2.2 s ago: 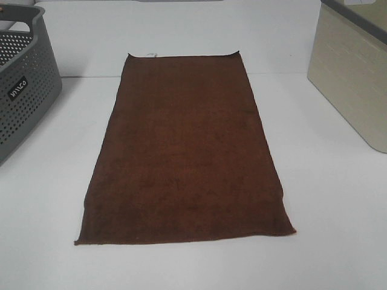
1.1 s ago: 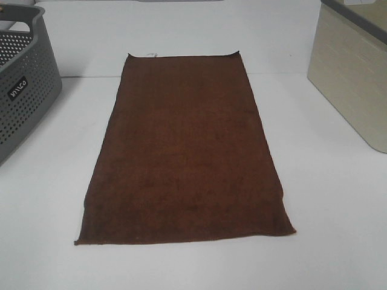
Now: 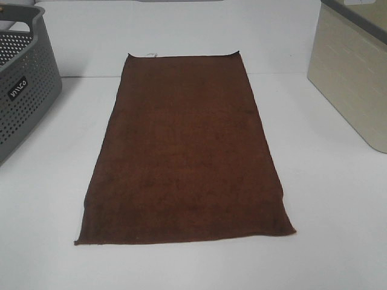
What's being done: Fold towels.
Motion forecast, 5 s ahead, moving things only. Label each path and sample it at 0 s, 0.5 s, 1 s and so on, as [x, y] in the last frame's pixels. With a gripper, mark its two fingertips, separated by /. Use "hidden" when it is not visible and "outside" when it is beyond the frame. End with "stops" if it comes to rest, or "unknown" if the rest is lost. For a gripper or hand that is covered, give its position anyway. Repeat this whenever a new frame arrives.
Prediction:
brown towel: [184, 158] [184, 158] [184, 158] [184, 158] [184, 158] [184, 158] [184, 158] [185, 156] [185, 155] [188, 155] [188, 181]
left gripper: outside outside outside outside outside [31, 163]/[15, 183] [88, 177]/[58, 198] [107, 183]/[91, 195] [123, 190]/[120, 193] [120, 195]/[118, 199] [103, 222]/[101, 227]
right gripper: outside outside outside outside outside [328, 174]/[369, 191] [285, 173]/[322, 188] [268, 186]/[288, 195] [255, 198]/[260, 201] [265, 199]/[269, 202] [283, 235]/[287, 240]

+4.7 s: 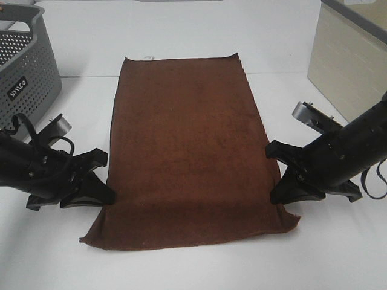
brown towel: [190, 158] [187, 179] [185, 158] [184, 138] [187, 122] [186, 108] [185, 111] stops
left gripper: [115, 196]/[112, 201] [102, 216]/[99, 221] [106, 178]/[104, 183] [116, 135]/[113, 139] [138, 80]/[134, 83] [133, 63]/[129, 67] [138, 64]/[125, 72] [141, 66]/[115, 78] [139, 79]/[106, 96] [127, 101]/[94, 119] [127, 116]/[94, 130]
right gripper: [271, 197]/[275, 201] [282, 229]/[286, 234] [271, 183]/[274, 187] [260, 133]/[264, 136] [250, 75]/[254, 77] [243, 60]/[247, 62] [239, 68]/[251, 71] [232, 74]/[257, 79] [228, 81]/[263, 91] [236, 107]/[273, 121] [237, 122]/[274, 134]

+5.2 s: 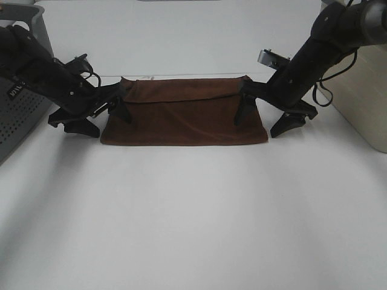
brown towel: [185, 113] [184, 112] [182, 122] [172, 148] [174, 135] [175, 120] [176, 123] [182, 123] [178, 123] [175, 123] [160, 115]
left gripper: [131, 121]/[99, 134] [124, 129]/[118, 132] [112, 137]/[109, 139] [93, 169]/[89, 171] [98, 135]/[94, 137] [109, 102]/[103, 105] [114, 112]/[97, 118] [123, 110]/[89, 121] [115, 112]/[96, 119] [108, 113]/[102, 117] [113, 79]/[109, 81]
right gripper: [236, 123]/[272, 135] [241, 129]/[247, 131] [249, 137]/[252, 139] [248, 167]/[252, 168] [246, 137]/[250, 139] [242, 106]/[249, 108] [232, 116]/[254, 118] [223, 104]/[265, 114] [223, 103]/[265, 112] [224, 102]/[265, 111] [228, 74]/[272, 85]

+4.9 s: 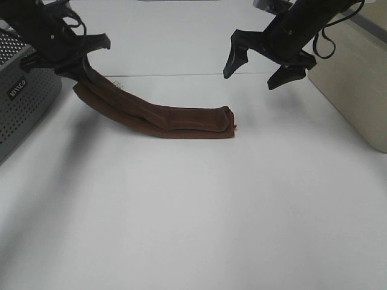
brown towel: [154, 115] [179, 117] [186, 118] [187, 119] stops
left gripper: [93, 79]/[88, 82] [171, 78]/[166, 80] [182, 71]/[171, 77] [167, 58]/[147, 68] [151, 45]/[123, 60] [139, 42]/[107, 53] [126, 39]/[91, 46] [114, 36]/[77, 41] outside outside outside
right gripper: [226, 76]/[270, 87] [233, 68]/[280, 78] [216, 67]/[257, 83] [186, 64]/[219, 90] [155, 62]/[181, 97] [177, 70]/[209, 98] [199, 78]/[238, 99] [233, 56]/[281, 70] [285, 54]/[345, 62] [317, 75]/[385, 78] outside

